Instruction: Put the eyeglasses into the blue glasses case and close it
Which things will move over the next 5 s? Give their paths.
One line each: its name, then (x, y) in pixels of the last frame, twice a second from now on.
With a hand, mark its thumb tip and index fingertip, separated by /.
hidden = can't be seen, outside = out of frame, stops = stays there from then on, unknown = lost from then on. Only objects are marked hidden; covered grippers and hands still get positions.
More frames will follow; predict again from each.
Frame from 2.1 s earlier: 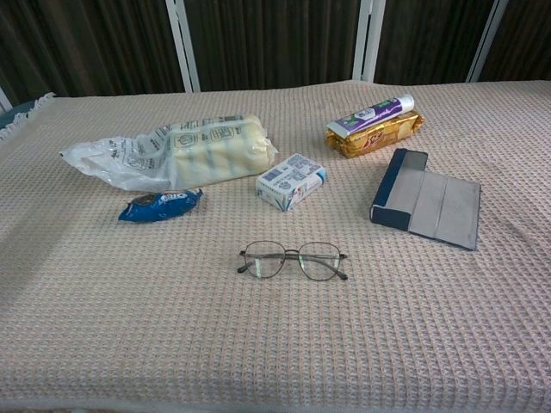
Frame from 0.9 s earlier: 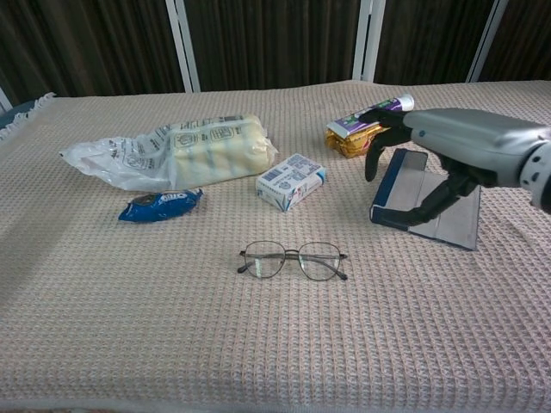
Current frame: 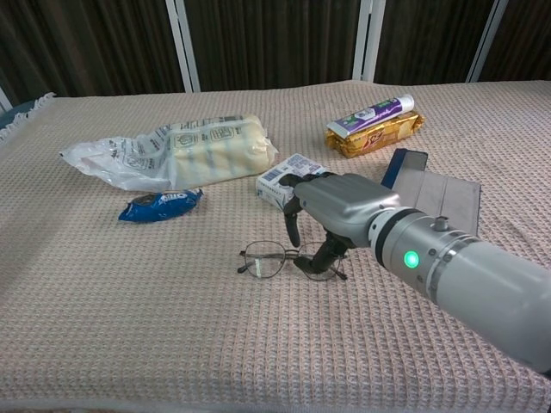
wire-framed eyeglasses: (293, 261) (293, 262) (294, 265) (312, 248) (402, 201) (497, 175) (497, 197) (476, 198) (449, 193) (424, 189) (424, 189)
five-fingered robot hand: (294, 261)/(296, 246) (290, 261)/(297, 252) (288, 262)/(298, 257) (303, 244)/(314, 239) (389, 196)/(399, 192) (486, 173)/(496, 168) (489, 194)/(497, 189) (468, 196)/(477, 191) (445, 189)/(451, 183) (431, 178)/(418, 167) (457, 182)/(417, 133)

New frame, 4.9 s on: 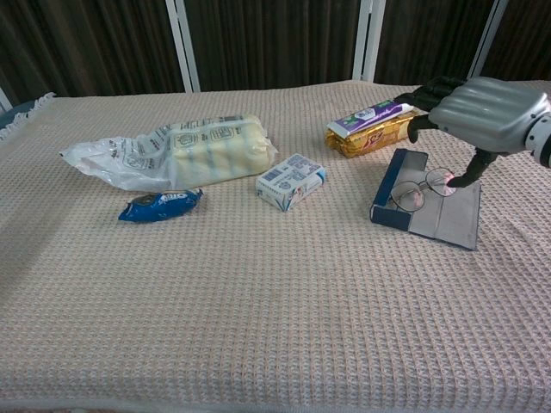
wire-framed eyeglasses: (424, 189) (424, 189) (423, 189) (419, 189) (406, 189) (400, 190) (400, 190) (400, 190) (400, 190) (390, 187) (378, 183)
blue glasses case: (425, 200) (425, 200) (425, 200) (425, 200) (425, 200) (425, 200) (425, 200) (425, 200) (425, 200) (414, 196) (401, 190)
five-fingered robot hand: (447, 184)/(413, 142) (470, 181)/(417, 119) (456, 188)/(404, 127) (449, 188)/(397, 130) (424, 186)/(375, 124) (411, 183)/(362, 119) (465, 202)/(431, 157) (494, 213)/(480, 188) (477, 224)/(467, 207) (466, 219)/(455, 206) (449, 212)/(441, 199)

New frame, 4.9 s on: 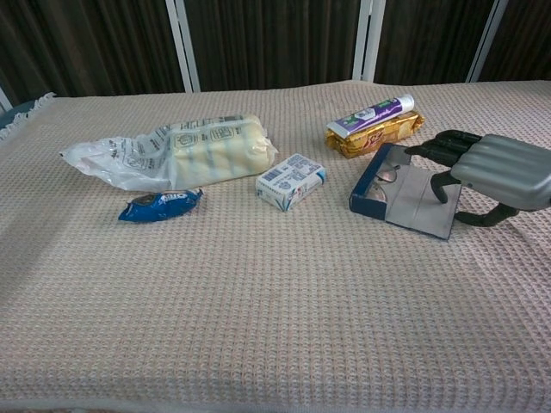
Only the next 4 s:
wire-framed eyeglasses: (381, 184) (363, 176) (359, 175) (365, 172) (411, 199) (428, 209) hidden hidden hidden
blue glasses case: (405, 192) (385, 183) (374, 177) (377, 174) (425, 203) (445, 210) (440, 204) stops
five-fingered robot hand: (455, 215)/(445, 202) (428, 201)/(423, 186) (410, 189)/(409, 179) (411, 187)/(413, 180) (462, 221)/(466, 214) (466, 216)/(471, 208) (444, 197)/(448, 187) (431, 189)/(435, 177) (436, 182)/(424, 160)

